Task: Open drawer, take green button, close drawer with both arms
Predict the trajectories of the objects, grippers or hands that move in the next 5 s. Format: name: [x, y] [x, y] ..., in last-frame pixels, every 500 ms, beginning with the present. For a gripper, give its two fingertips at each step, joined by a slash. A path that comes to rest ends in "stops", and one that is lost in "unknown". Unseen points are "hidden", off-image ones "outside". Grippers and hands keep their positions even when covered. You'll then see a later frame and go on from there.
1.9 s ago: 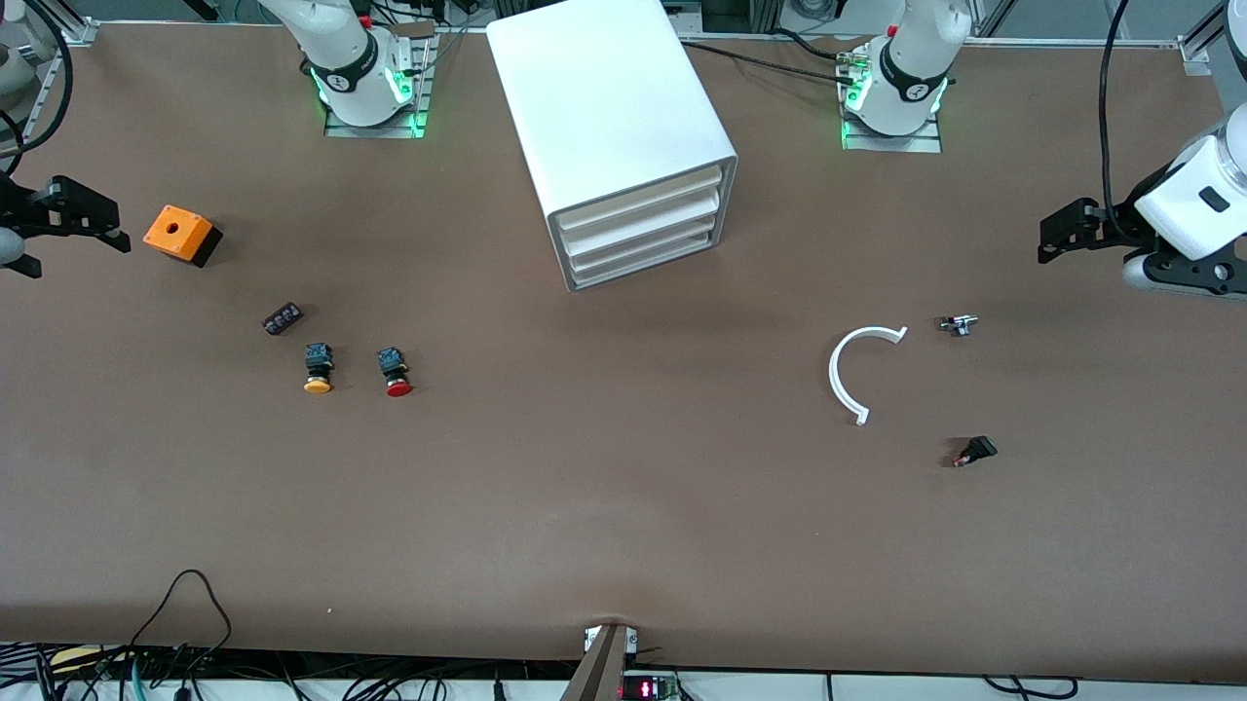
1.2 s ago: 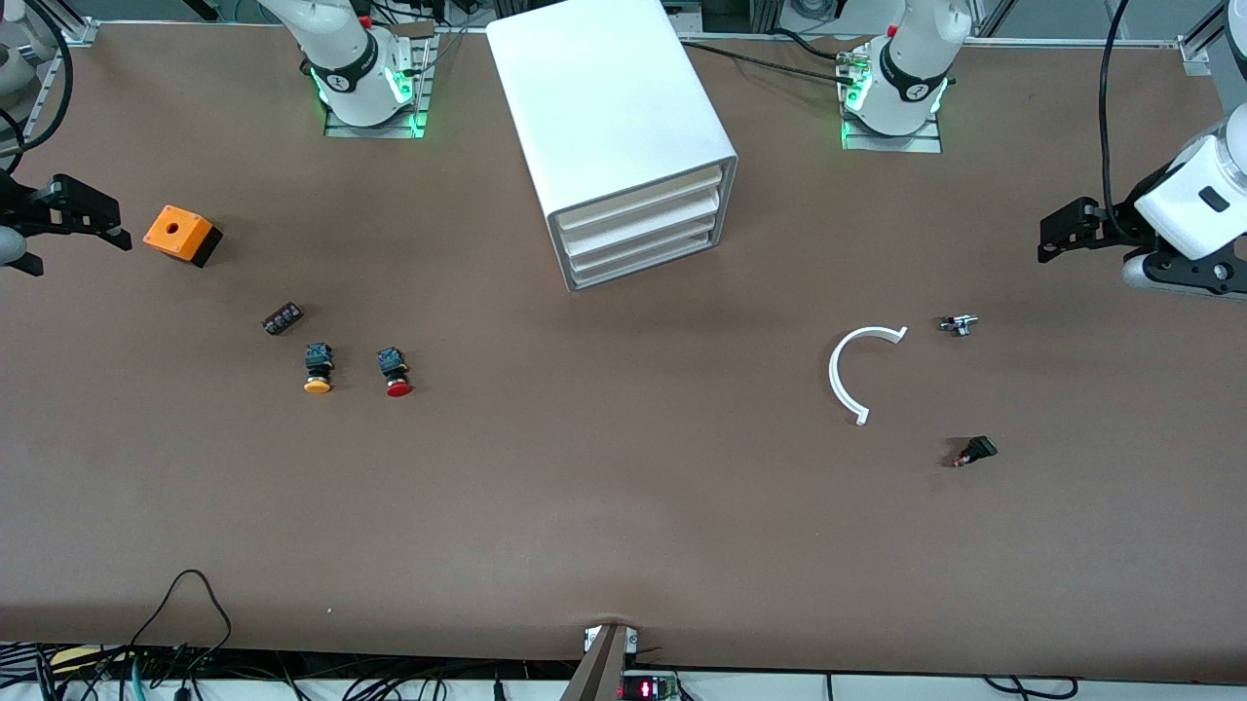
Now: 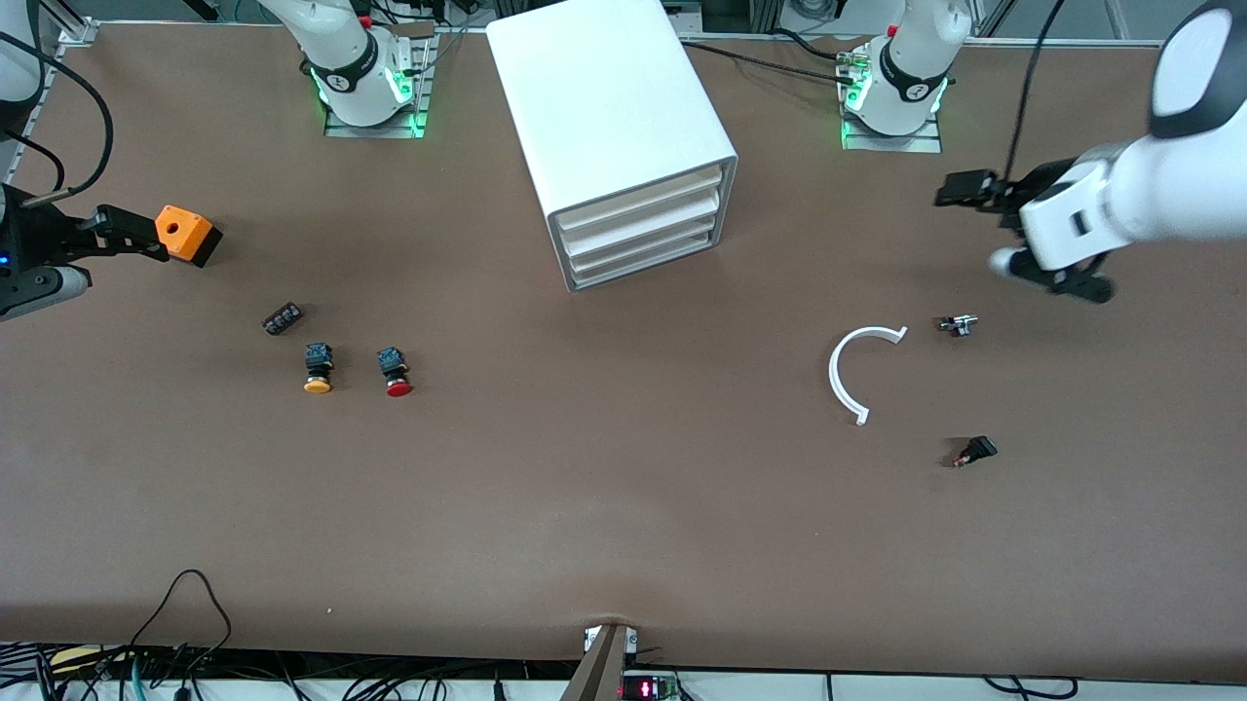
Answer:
white drawer: [631, 216] [631, 216] [631, 216] [631, 216] [631, 216] [631, 216] [631, 216] [638, 235] [646, 261] [653, 277] [655, 282]
green push button: hidden hidden hidden hidden hidden hidden hidden [639, 253] [646, 278] [655, 295] [657, 300]
robot's left gripper: [934, 199]/[992, 220] [777, 251]/[811, 281] [722, 270]/[735, 307] [704, 250]/[708, 280] [684, 228]/[686, 250] [675, 227]/[679, 247] [665, 226]/[666, 230] [674, 262]/[675, 266] [683, 295]/[684, 298] [691, 309]/[692, 313] [700, 315]/[710, 340]
robot's right gripper: [91, 278]/[162, 255] [119, 297]/[187, 268] [121, 313]/[186, 283] [168, 348]/[229, 312] [194, 354]/[252, 316] [218, 376]/[274, 334] [252, 407]/[304, 357] [246, 416]/[299, 364] [274, 422]/[324, 365] [323, 422]/[367, 361] [405, 403]/[439, 336]

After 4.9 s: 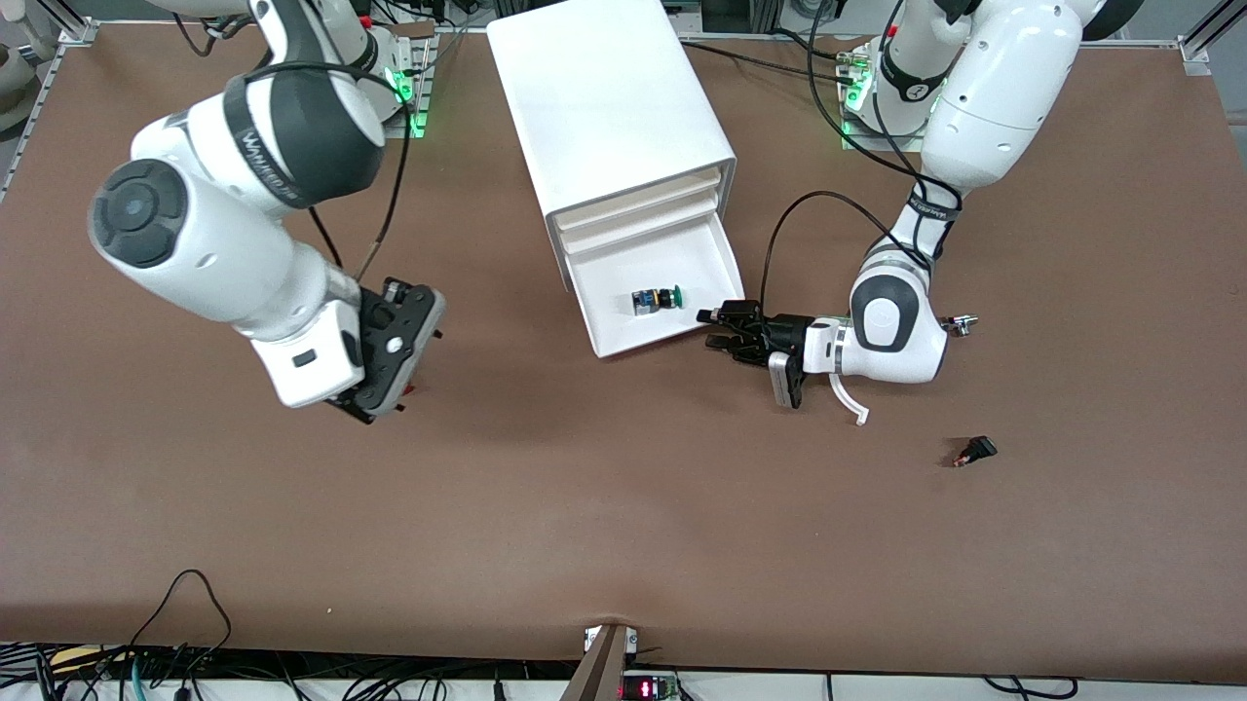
robot's left gripper: [698, 317]/[706, 340] [730, 298]/[759, 328] [826, 323]/[869, 362] [951, 377]/[1019, 417] [995, 308]/[1074, 333] [1005, 242]/[1082, 259] [1012, 243]/[1089, 252] [1036, 275]/[1116, 279] [1037, 282]/[1118, 286] [1051, 271]/[1130, 272] [1048, 270]/[1128, 272]
robot's right gripper: [397, 405]/[432, 339] [486, 392]/[499, 325] [577, 366]/[575, 305] [612, 364]/[607, 307] [652, 342]/[648, 290] [649, 343]/[646, 291] [643, 337]/[641, 285] [647, 324]/[645, 273] [641, 324]/[640, 273] [644, 324]/[643, 282] [643, 318]/[642, 292]

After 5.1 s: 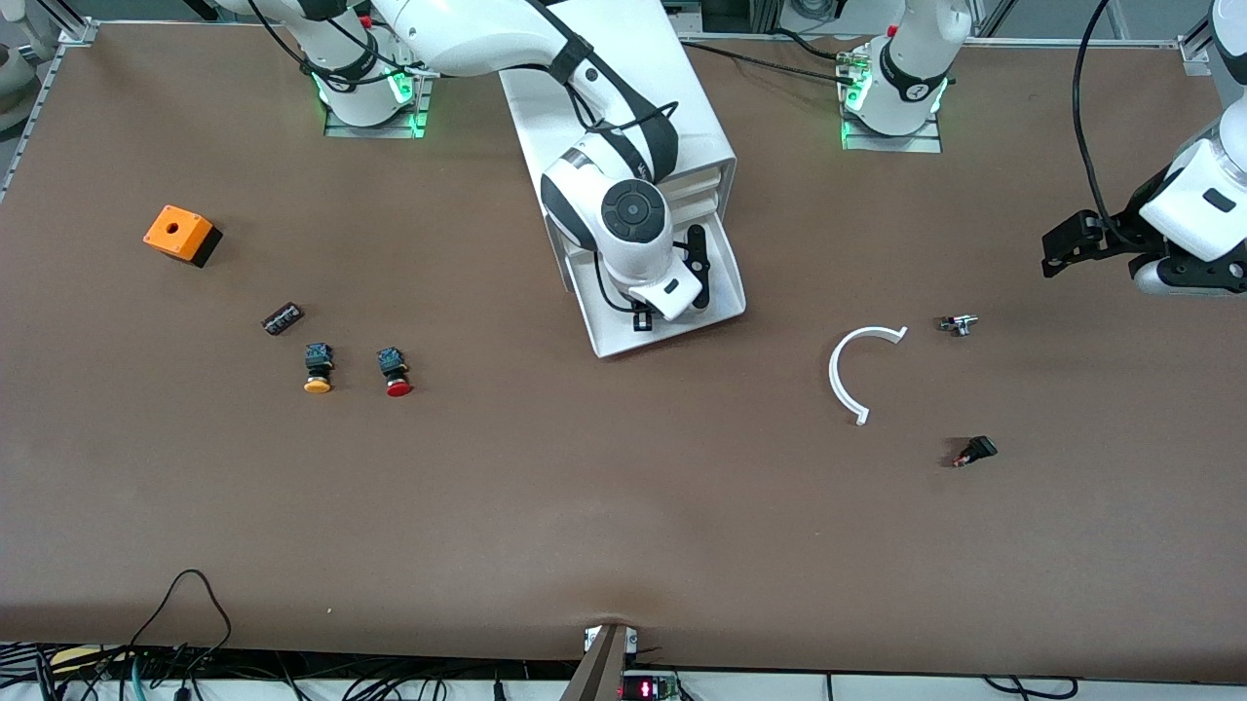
green push button: hidden hidden hidden [651, 292] [577, 326] [488, 369] [395, 406] [326, 424] [347, 432] [356, 431] [362, 430]
robot's left gripper: [1047, 270]/[1128, 272] [1047, 269]/[1127, 271] [1047, 268]/[1126, 270] [1042, 267]/[1122, 270] [1031, 267]/[1111, 270] [1026, 260]/[1105, 263] [1025, 259]/[1104, 262] [999, 255]/[1078, 261] [977, 243]/[1056, 248] stops
robot's right gripper: [642, 318]/[641, 295] [642, 316]/[642, 298] [648, 315]/[647, 297] [636, 304]/[636, 284] [546, 334]/[552, 311] [461, 371]/[475, 351] [366, 394]/[387, 380] [298, 407]/[319, 398] [331, 417]/[349, 410] [342, 418]/[360, 412] [346, 420]/[365, 414]

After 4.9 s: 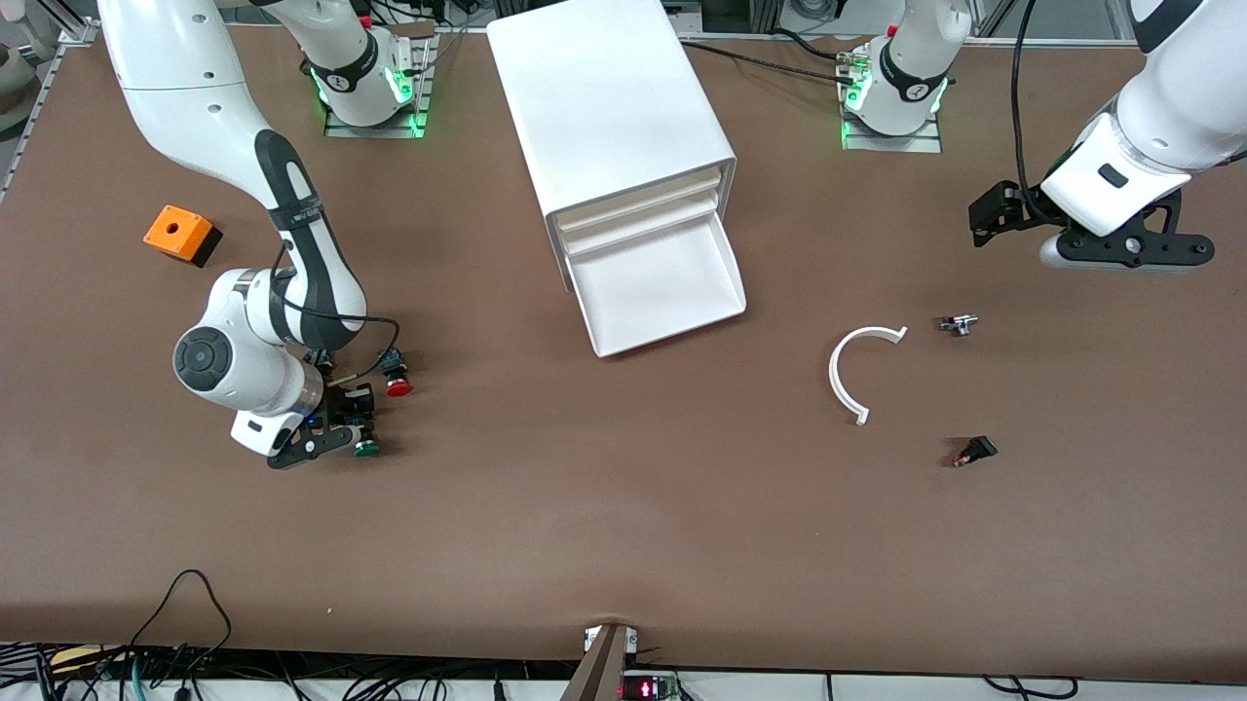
robot's left gripper: [978, 240]/[1058, 243] [977, 239]/[1057, 242] [979, 240]/[1058, 242] [932, 313]/[1002, 308] [851, 383]/[909, 373] [770, 381]/[823, 368] [709, 361]/[758, 348] [686, 351]/[735, 340] [678, 386]/[726, 374] [665, 384]/[710, 367] [664, 352]/[709, 334]
robot's right gripper: [346, 421]/[363, 415] [329, 424]/[368, 410] [289, 402]/[345, 379] [229, 362]/[290, 337] [125, 308]/[201, 280] [56, 254]/[141, 225] [36, 239]/[120, 216] [31, 237]/[115, 216] [30, 237]/[114, 216] [37, 244]/[118, 223] [41, 247]/[121, 227]

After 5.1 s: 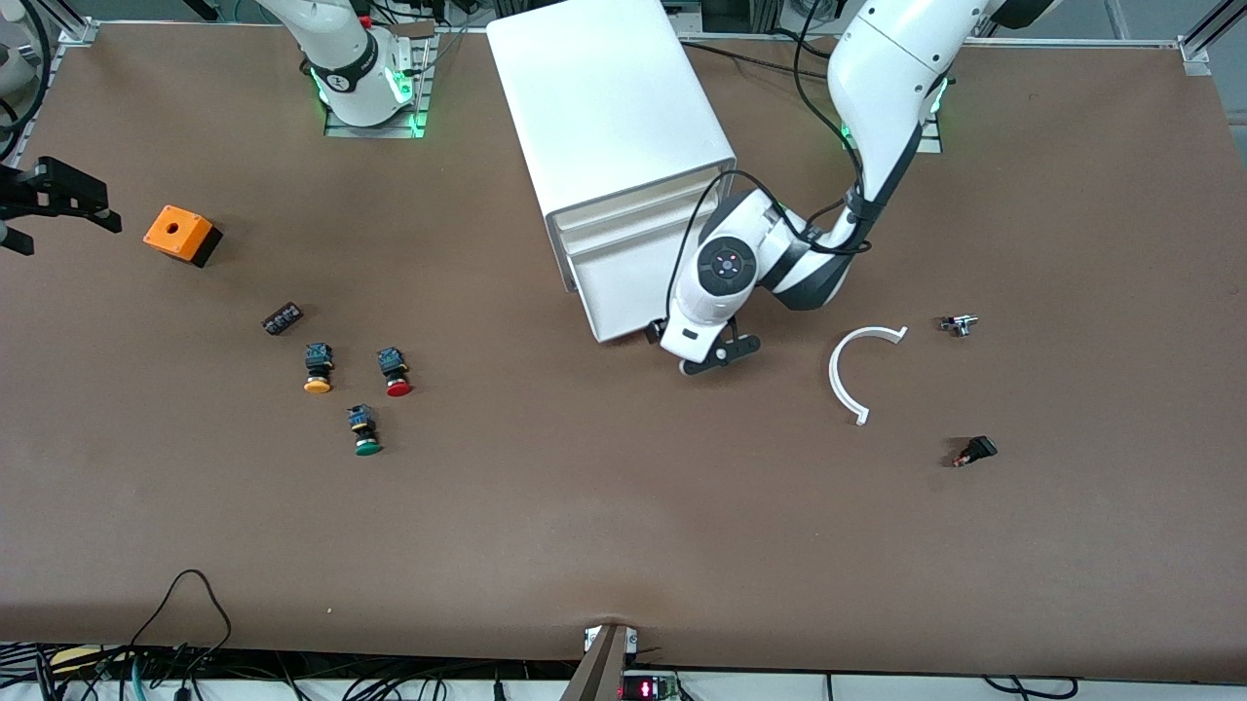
white drawer: [651, 269] [643, 245] [633, 222] stops
robot's left gripper: [661, 335]/[707, 318] [643, 307]/[690, 293] [637, 283]/[685, 271] [635, 267]/[683, 255] [635, 261]/[683, 250] [641, 300]/[693, 285] [767, 360]/[829, 353] [876, 346]/[951, 351] [960, 315]/[1044, 321] [1005, 272]/[1084, 280] [1006, 267]/[1084, 274]
robot's right gripper: [35, 246]/[116, 226] [19, 241]/[102, 219] [2, 225]/[86, 205] [2, 225]/[86, 204] [5, 226]/[89, 205] [7, 227]/[91, 206] [8, 227]/[92, 206] [11, 228]/[94, 207] stops

